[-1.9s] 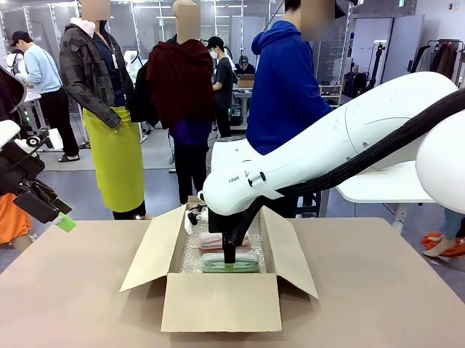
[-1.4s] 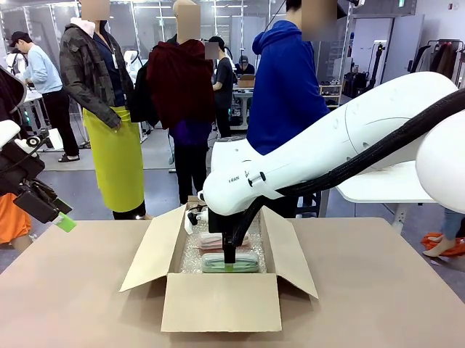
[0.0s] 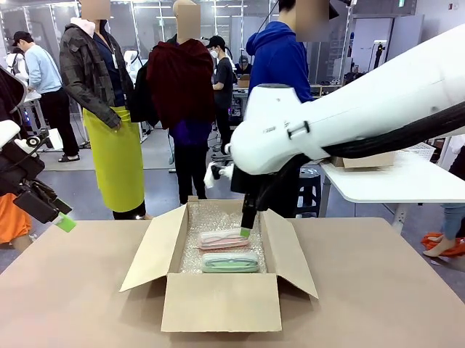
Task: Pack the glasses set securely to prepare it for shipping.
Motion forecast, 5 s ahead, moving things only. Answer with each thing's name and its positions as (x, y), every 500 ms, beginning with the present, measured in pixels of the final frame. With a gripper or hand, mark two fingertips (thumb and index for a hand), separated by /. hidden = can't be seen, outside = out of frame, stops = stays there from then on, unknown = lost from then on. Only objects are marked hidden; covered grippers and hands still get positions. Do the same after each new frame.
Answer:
empty cardboard box lined with bubble wrap: (357, 149) (354, 148) (352, 148) (351, 147) (350, 147) (350, 146) (350, 144) stops
robot's left gripper: (72, 229)/(70, 213) (72, 229)/(70, 213) (72, 229)/(70, 213) (72, 229)/(70, 213) (72, 229)/(70, 213) (72, 229)/(70, 213) (67, 224)/(66, 218) (73, 202)/(68, 224) (107, 209)/(99, 236) (119, 213)/(112, 238) (125, 215)/(119, 240)
robot's right gripper: (248, 215)/(244, 235) (326, 214)/(306, 228) (365, 206)/(337, 216) (368, 202)/(341, 213) stops

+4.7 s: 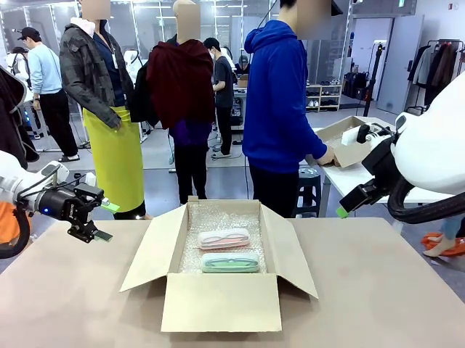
open cardboard box with glasses cases: (221, 264) (221, 264) (221, 264) (221, 264) (221, 264) (220, 263) (219, 262) (219, 262) (218, 262) (195, 254) (161, 252)
green glasses case: (230, 262) (230, 262) (230, 262) (230, 262) (230, 262) (230, 262) (230, 262) (230, 262) (229, 262) (208, 257) (176, 254)
pink glasses case: (224, 239) (224, 239) (224, 239) (224, 239) (224, 239) (224, 239) (224, 239) (224, 239) (222, 239) (203, 234) (174, 233)
robot's left gripper: (119, 214)/(112, 240) (129, 214)/(125, 237) (134, 224)/(131, 245) (141, 233)/(137, 253) (149, 242)/(147, 256) (147, 239)/(146, 246) (145, 235)/(145, 236) (145, 236)/(145, 236) (144, 236)/(144, 236) (123, 229)/(123, 229) (90, 230)/(90, 231)

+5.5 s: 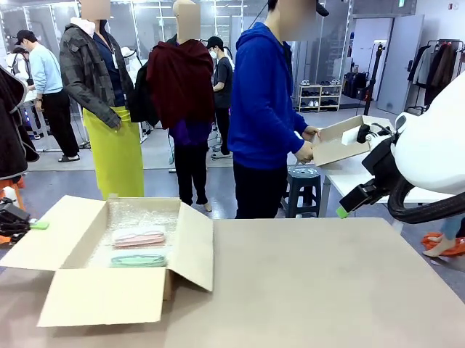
open cardboard box with glasses cases: (117, 256) (83, 260) (67, 262) stops
green glasses case: (138, 259) (101, 262) (84, 263) stops
pink glasses case: (139, 236) (108, 239) (93, 239) stops
empty cardboard box lined with bubble wrap: (344, 140) (317, 142) (304, 137) (292, 143) (298, 201) (234, 240) (221, 261) stops
hand on the left: (314, 144)/(313, 157) (275, 143)/(272, 159) (255, 138)/(253, 157) (251, 128)/(246, 149) (222, 154)/(226, 178) (180, 175)/(190, 179) (173, 203)/(178, 200) (174, 205)/(179, 205) outside outside (278, 208)/(272, 214)
hand on the right: (320, 133)/(319, 140) (332, 119)/(330, 125) (337, 111)/(340, 120) (343, 145)/(333, 165) (331, 175)/(341, 178) (273, 195)/(283, 196) (258, 205)/(266, 207) (271, 198)/(275, 206) (299, 189)/(301, 195) (306, 186)/(308, 192) (306, 181)/(306, 187)
robot's left gripper: (45, 230)/(45, 231) (8, 236)/(8, 236) outside outside outside outside outside outside/(1, 191) (41, 222)/(46, 203) (58, 232)/(61, 209) (56, 230)/(59, 208)

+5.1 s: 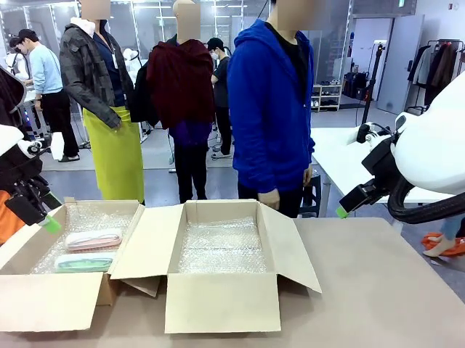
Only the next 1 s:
hand on the left: (278, 208)/(272, 214) (301, 202)/(294, 209) (287, 211)/(280, 217)

